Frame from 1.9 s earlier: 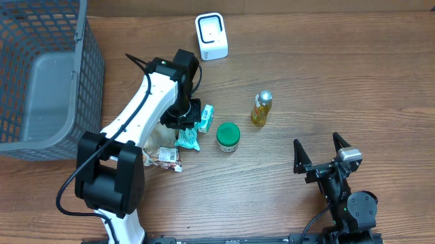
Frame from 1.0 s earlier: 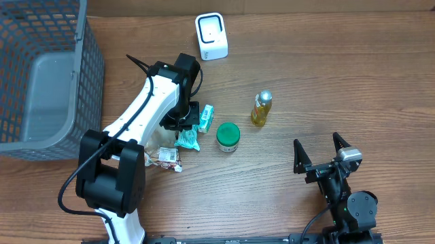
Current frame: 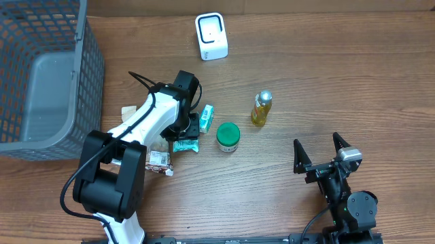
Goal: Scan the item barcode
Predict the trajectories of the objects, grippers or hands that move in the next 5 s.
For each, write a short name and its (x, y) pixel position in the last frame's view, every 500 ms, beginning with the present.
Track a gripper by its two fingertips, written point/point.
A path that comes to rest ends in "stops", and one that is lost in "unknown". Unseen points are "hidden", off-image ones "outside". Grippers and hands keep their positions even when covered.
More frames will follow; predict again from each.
robot's left gripper: (178, 139)/(192, 138) (176, 140)/(193, 139) (185, 134)/(189, 134) (184, 147)/(195, 147) (181, 137)/(197, 136) (186, 122)/(194, 122) (186, 130)/(194, 129) (183, 131)/(192, 130) (178, 117)/(187, 115) (153, 75)/(174, 68) (121, 80)/(153, 67)

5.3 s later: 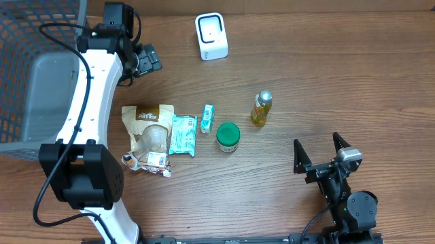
robot's right gripper: (298, 140)/(332, 134) (298, 140)/(332, 134) (298, 140)/(332, 134) (299, 139)/(334, 132) (298, 140)/(332, 134) (295, 143)/(328, 136) (312, 148)/(350, 135) (305, 138)/(341, 121) (297, 120)/(331, 111) (285, 109)/(317, 102) (277, 118)/(303, 110)

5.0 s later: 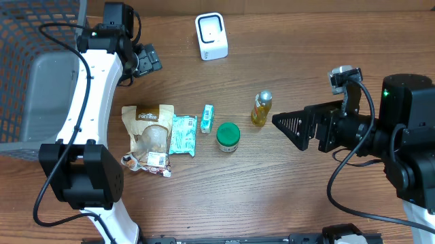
robot's right gripper: (277, 118)/(303, 110) (275, 118)/(301, 111) (269, 113)/(295, 112) (268, 116)/(294, 115) (260, 127)/(290, 123) (257, 123)/(292, 127) (260, 114)/(296, 121) (256, 106)/(292, 113) (250, 91)/(284, 97) (257, 83)/(293, 89) (259, 82)/(295, 86)

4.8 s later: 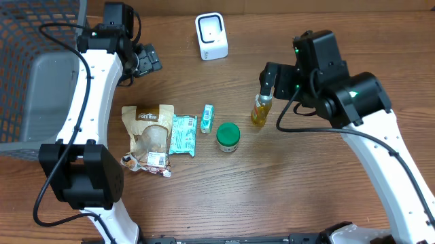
robot's right gripper: (263, 77)/(300, 83) (255, 91)/(289, 92) (253, 95)/(286, 96) (251, 96)/(285, 97) (251, 96)/(284, 97) (251, 95)/(284, 96) (253, 95)/(279, 96) (252, 97)/(276, 97) (252, 100)/(275, 101) stops

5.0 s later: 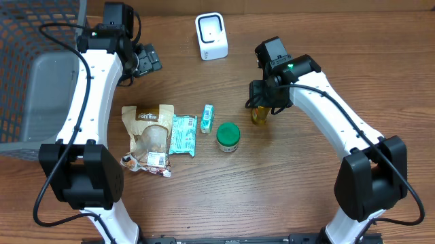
bottle of yellow liquid: (261, 109) (261, 109) (261, 109) (261, 109) (261, 109) (261, 110) (260, 111) (260, 111) (253, 111) (243, 110) (232, 109)
robot's right gripper: (254, 101)/(273, 101) (256, 103)/(273, 103) (256, 103)/(272, 103) (256, 103)/(272, 103) (258, 102)/(270, 102) (258, 102)/(270, 102) (259, 102)/(268, 102) (258, 103)/(267, 103) (260, 99)/(267, 101) (246, 98)/(249, 100) (246, 97)/(248, 100)

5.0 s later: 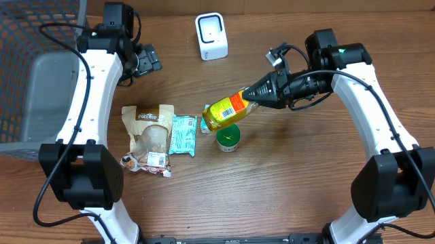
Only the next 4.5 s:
bottle of yellow liquid: (232, 109) (232, 109) (232, 109) (232, 109) (233, 108) (235, 106) (238, 100) (240, 89) (241, 81) (243, 81)
robot's right gripper: (246, 97)/(248, 100) (246, 98)/(248, 101) (246, 98)/(248, 101) (246, 98)/(248, 101) (246, 98)/(248, 101) (246, 95)/(249, 97) (248, 94)/(252, 95) (250, 80)/(254, 81) (250, 74)/(254, 75) (253, 74)/(258, 75)

